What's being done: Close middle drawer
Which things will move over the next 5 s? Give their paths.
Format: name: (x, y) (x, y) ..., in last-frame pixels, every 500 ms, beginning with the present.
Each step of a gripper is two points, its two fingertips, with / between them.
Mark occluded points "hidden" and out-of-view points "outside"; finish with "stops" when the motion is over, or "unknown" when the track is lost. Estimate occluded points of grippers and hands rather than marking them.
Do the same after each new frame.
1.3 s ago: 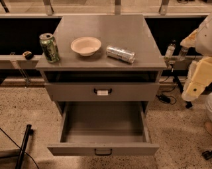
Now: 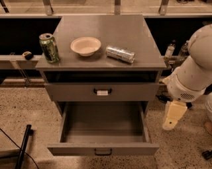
gray drawer with black handle: (103, 127) (103, 127) (103, 127) (103, 127) (103, 127) (103, 127) (103, 127) (103, 127) (103, 125) (103, 123) (103, 120)
robot gripper: (163, 81)/(166, 128) (152, 92)/(158, 137) (143, 101)/(152, 145) (137, 108)/(147, 152) (133, 125)/(141, 157) (131, 146)/(133, 157) (129, 155)/(129, 158) (127, 154)/(128, 157) (127, 152)/(127, 155) (126, 152)/(127, 154) (125, 149)/(126, 152)

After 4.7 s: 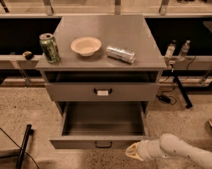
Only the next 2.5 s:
gray drawer with black handle: (103, 122) (103, 119) (103, 116) (103, 113) (103, 109) (103, 106)
robot gripper: (126, 152)/(127, 154) (125, 148)/(125, 150) (124, 141)/(124, 143) (123, 132)/(123, 135) (124, 125)/(125, 128) (126, 119)/(127, 122)

